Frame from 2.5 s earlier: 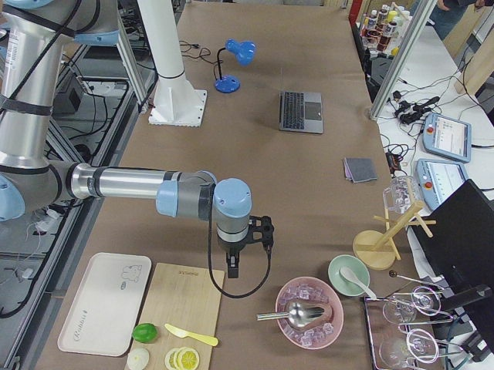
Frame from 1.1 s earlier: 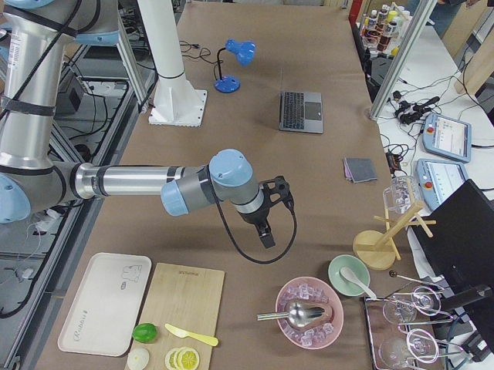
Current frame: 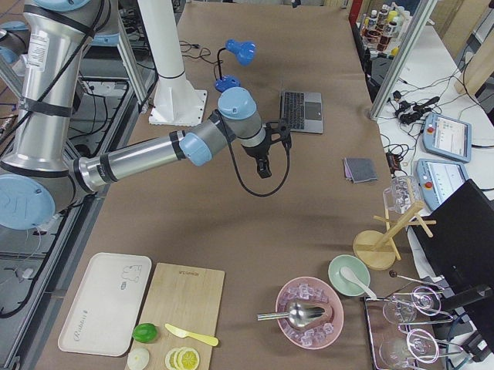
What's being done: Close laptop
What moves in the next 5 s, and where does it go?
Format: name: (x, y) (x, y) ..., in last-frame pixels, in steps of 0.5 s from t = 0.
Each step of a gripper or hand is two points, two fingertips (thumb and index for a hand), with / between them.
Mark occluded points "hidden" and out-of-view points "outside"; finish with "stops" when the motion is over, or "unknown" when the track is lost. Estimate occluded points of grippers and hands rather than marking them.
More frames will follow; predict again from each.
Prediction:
robot's left gripper: (299, 3)/(293, 7) (290, 21)/(290, 21) (283, 35)/(283, 35) (277, 43)/(277, 43) (268, 57)/(268, 57) (269, 64)/(269, 64) (271, 65)/(271, 65) (273, 67)/(273, 67) (275, 68)/(275, 68) (283, 68)/(283, 68) (290, 69)/(290, 69)
robot's right gripper: (266, 155)/(269, 175) (268, 139)/(268, 141) (263, 112)/(263, 112) (253, 93)/(253, 93) (253, 88)/(253, 88) (258, 86)/(258, 86) (263, 89)/(263, 89) (267, 91)/(267, 91) (275, 92)/(275, 92) (285, 92)/(285, 92) (289, 93)/(289, 93)

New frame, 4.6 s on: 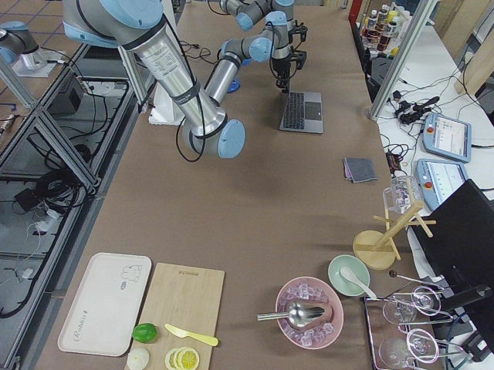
robot's left gripper: (285, 69)/(285, 69) (292, 70)/(292, 70) (299, 74)/(299, 74) (305, 78)/(305, 78) (309, 80)/(309, 80) (314, 82)/(314, 82) (318, 86)/(318, 86) (317, 90)/(317, 90) (317, 91)/(317, 91) (318, 80)/(318, 80) (310, 49)/(308, 53)
robot's right gripper: (286, 93)/(286, 93) (290, 94)/(290, 94) (295, 98)/(295, 98) (303, 99)/(303, 99) (315, 105)/(315, 105) (318, 110)/(318, 110) (319, 115)/(319, 115) (318, 120)/(318, 120) (319, 119)/(319, 119) (326, 113)/(326, 113) (322, 122)/(322, 124)

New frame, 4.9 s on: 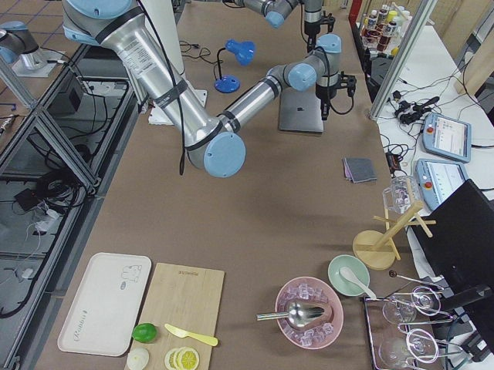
white tray with bear print: (106, 304) (106, 304) (105, 304) (102, 304) (99, 304) (90, 303) hidden hidden hidden hidden (178, 325)
hand on the left: outside outside (58, 170)/(57, 178) (77, 232)/(75, 243) (93, 292)/(91, 304) (61, 306)/(61, 304) outside outside outside outside (129, 342)/(128, 329)
robot's left gripper: (310, 56)/(310, 57) (309, 16)/(303, 26) outside outside outside stops
robot's right gripper: (324, 120)/(324, 120) (309, 138)/(311, 152) (284, 181)/(290, 204) (246, 224)/(249, 251) (232, 235)/(233, 264) stops

